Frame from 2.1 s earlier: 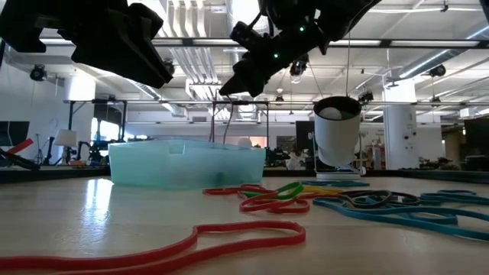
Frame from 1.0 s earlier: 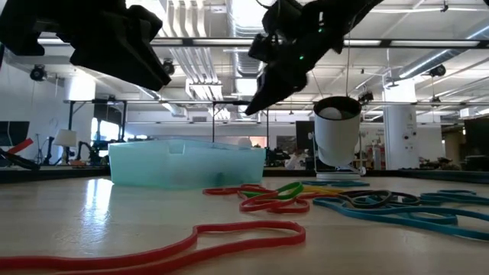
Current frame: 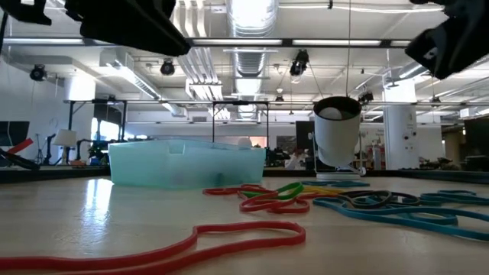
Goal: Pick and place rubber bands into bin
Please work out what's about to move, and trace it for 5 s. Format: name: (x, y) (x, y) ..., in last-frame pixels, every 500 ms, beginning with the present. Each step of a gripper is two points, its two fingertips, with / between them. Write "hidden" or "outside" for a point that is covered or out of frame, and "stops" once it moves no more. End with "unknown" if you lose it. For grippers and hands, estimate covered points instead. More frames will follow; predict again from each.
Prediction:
red rubber band: (262, 200) (262, 200) (262, 200) (262, 200) (262, 200) (261, 199) (257, 184) (250, 133) (230, 81) (189, 118) hidden
robot's left gripper: (189, 51)/(182, 51) (225, 100)/(219, 105) (238, 147)/(232, 155) (237, 172)/(232, 180) (236, 184)/(231, 191) (232, 192)/(231, 192) (241, 159)/(241, 159) (247, 82)/(247, 82) (221, 32)/(221, 32) (200, 89)/(200, 89) (202, 100)/(202, 102)
robot's right gripper: (450, 72)/(439, 78) (456, 111)/(446, 114) (445, 113)/(437, 116) (445, 113)/(437, 116) (445, 113)/(437, 116) (443, 113)/(436, 116) (443, 114)/(436, 116) (442, 118)/(435, 120) (442, 120)/(435, 122) (442, 120)/(435, 122) (431, 114)/(425, 116)

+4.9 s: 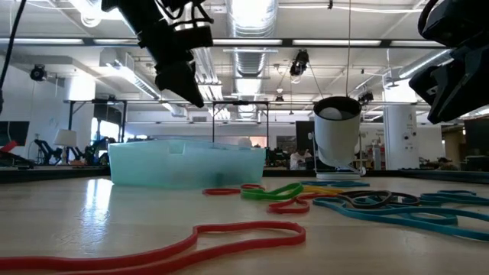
long red rubber band: (153, 251) (153, 251) (153, 251) (153, 251) (153, 251) (153, 251) (163, 244) (183, 232) (188, 230) stops
robot's left gripper: (201, 100)/(201, 102) (185, 94)/(180, 92) (197, 106)/(179, 105) (204, 161)/(180, 163) (200, 190)/(174, 195) (207, 224)/(179, 232) (215, 250)/(205, 254) (250, 205)/(250, 205) (244, 202)/(243, 202) (250, 201)/(240, 209) (235, 222)/(225, 227)
robot's right gripper: (440, 119)/(433, 121) (422, 95)/(414, 97) (422, 93)/(415, 96) (422, 94)/(415, 96) (422, 95)/(415, 97) stops

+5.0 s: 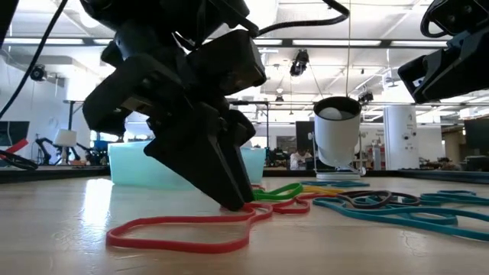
long red rubber band: (189, 230) (191, 228) (190, 224) (189, 219) (189, 218) (189, 218) (189, 218) (191, 210) (193, 200) (196, 189) (212, 136)
robot's left gripper: (235, 222)/(225, 227) (219, 230)/(219, 230) (220, 198)/(220, 198) (197, 189)/(197, 189) (249, 161)/(245, 163) (252, 187)/(242, 193) (245, 218)/(236, 222) (225, 230)/(224, 230) (229, 200)/(229, 200) (230, 146)/(230, 146) (227, 71)/(227, 71)
robot's right gripper: (423, 98)/(416, 100) (423, 98)/(416, 100) (425, 103)/(418, 105) (427, 111)/(420, 113) (427, 111)/(420, 113) (427, 112)/(420, 114) (428, 113)/(421, 115) (428, 113)/(421, 115) (429, 116)/(422, 118) stops

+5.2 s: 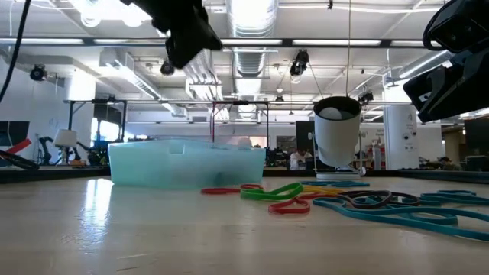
long red rubber band: (219, 115) (186, 122) (180, 147) hidden hidden hidden hidden hidden hidden hidden hidden
blue rubber band: (345, 184) (345, 184) (345, 184) (345, 184) (345, 184) (345, 184) (345, 184) (346, 184) (348, 184) (360, 185) (371, 185)
robot's left gripper: (218, 45)/(218, 45) (194, 61)/(194, 61) (185, 112)/(186, 114) (201, 91)/(204, 96) (211, 47)/(210, 48) (195, 28)/(189, 27) (192, 29)/(186, 29) (190, 28)/(183, 27) stops
robot's right gripper: (429, 118)/(422, 119) (429, 118)/(423, 120) (426, 114)/(420, 116) (394, 113)/(390, 113) (369, 133)/(366, 133) (360, 159)/(358, 158) (348, 181)/(350, 178) (355, 191)/(358, 189) (365, 193)/(364, 193) (383, 196)/(378, 195) (392, 198)/(383, 194)

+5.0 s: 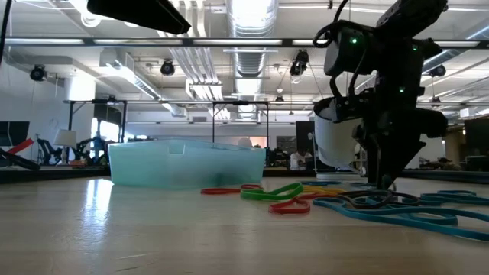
blue rubber band: (371, 185) (368, 183) (351, 166) (310, 139) (258, 112) (227, 96) hidden hidden hidden hidden hidden
robot's left gripper: (188, 29)/(181, 28) (188, 29)/(181, 28) (188, 29)/(181, 28) (178, 44)/(171, 44) (164, 42)/(153, 42) (164, 42)/(153, 41) (162, 45)/(152, 45) stops
robot's right gripper: (392, 198)/(383, 194) (390, 196)/(390, 196) (361, 158)/(361, 158) (278, 74)/(278, 74) (242, 44)/(242, 44) (219, 96)/(219, 96) (212, 107)/(214, 110) (287, 118)/(281, 124) (309, 147)/(299, 152) (317, 170)/(302, 171) (302, 181)/(291, 182)

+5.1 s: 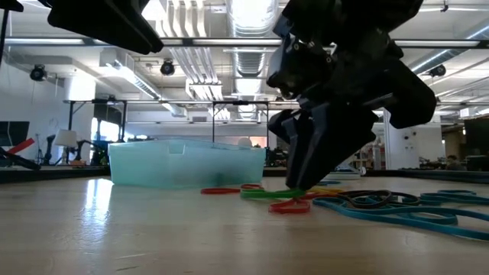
green rubber band: (273, 193) (268, 191) (264, 185) (234, 140) (218, 110) hidden hidden hidden hidden hidden hidden
robot's right gripper: (304, 184)/(294, 184) (307, 194)/(301, 194) (301, 186)/(301, 186) (263, 128)/(263, 128) (231, 105)/(231, 105) (226, 115)/(226, 116) (239, 125)/(238, 126) (303, 152)/(296, 155) (333, 184)/(327, 185) (319, 179)/(314, 180) (304, 179)/(299, 178)

